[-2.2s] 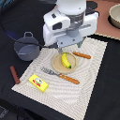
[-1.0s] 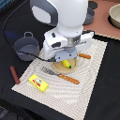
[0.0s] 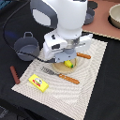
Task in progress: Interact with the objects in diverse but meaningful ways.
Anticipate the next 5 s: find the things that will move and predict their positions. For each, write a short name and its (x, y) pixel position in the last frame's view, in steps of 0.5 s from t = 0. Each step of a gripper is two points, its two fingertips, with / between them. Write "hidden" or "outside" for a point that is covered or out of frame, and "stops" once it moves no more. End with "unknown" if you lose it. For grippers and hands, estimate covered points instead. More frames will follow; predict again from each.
yellow toy banana: (68, 60) (75, 57) (79, 44) (77, 34) (75, 24) (71, 20) (66, 19) (62, 26) (60, 31) (58, 32) (58, 32)
gripper: (65, 59)/(68, 58) (71, 55)/(75, 54) (75, 42)/(79, 41) (74, 33)/(78, 32) (71, 22)/(75, 21) (68, 15)/(71, 14) (62, 19)/(65, 18) (56, 27)/(59, 26) (58, 29)/(60, 27) (58, 29)/(68, 23) (58, 25)/(69, 18)

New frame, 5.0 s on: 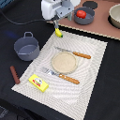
brown toy sausage: (15, 75) (15, 75) (15, 75) (15, 75) (15, 75) (15, 75) (15, 75) (15, 75) (13, 76) (12, 77) (13, 78)
gripper: (58, 25)/(69, 18) (50, 35)/(61, 27) (39, 43)/(51, 34) (26, 52)/(39, 42) (11, 64)/(26, 52) (3, 72)/(20, 60) (2, 76)/(20, 65) (2, 80)/(19, 70) (3, 81)/(18, 72) (9, 79)/(13, 77) (12, 78)/(16, 77)

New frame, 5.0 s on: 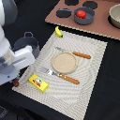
brown toy sausage: (13, 78) (20, 66) (37, 55) (50, 50) (59, 49) (66, 51) (68, 53) (67, 57) (66, 59) (66, 60) (66, 61)
gripper: (12, 78)/(16, 77) (19, 66)/(24, 65) (36, 55)/(40, 53) (49, 49)/(53, 48) (59, 48)/(63, 47) (66, 49)/(70, 48) (66, 53)/(70, 52) (65, 56)/(69, 55) (66, 59)/(70, 58) (66, 61)/(71, 61) (65, 56)/(83, 54)

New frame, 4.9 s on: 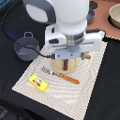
gripper: (66, 58)/(80, 57) (65, 45)/(86, 43) (58, 50)/(79, 48) (46, 62)/(67, 58) (36, 73)/(56, 65) (33, 81)/(50, 69) (36, 85)/(50, 71) (36, 89)/(49, 76) (34, 91)/(47, 78) (36, 90)/(42, 84) (43, 88)/(49, 82)

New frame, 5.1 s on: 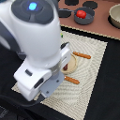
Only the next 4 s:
yellow butter box: hidden hidden hidden (72, 44) (77, 36) (78, 32) (77, 33) (75, 38) (75, 40)
gripper: (47, 86)/(53, 80) (62, 69)/(67, 62) (71, 56)/(75, 50) (77, 46)/(81, 41) (81, 38)/(84, 33) (82, 32)/(85, 28) (81, 33)/(83, 29) (79, 39)/(81, 35) (78, 44)/(83, 35)

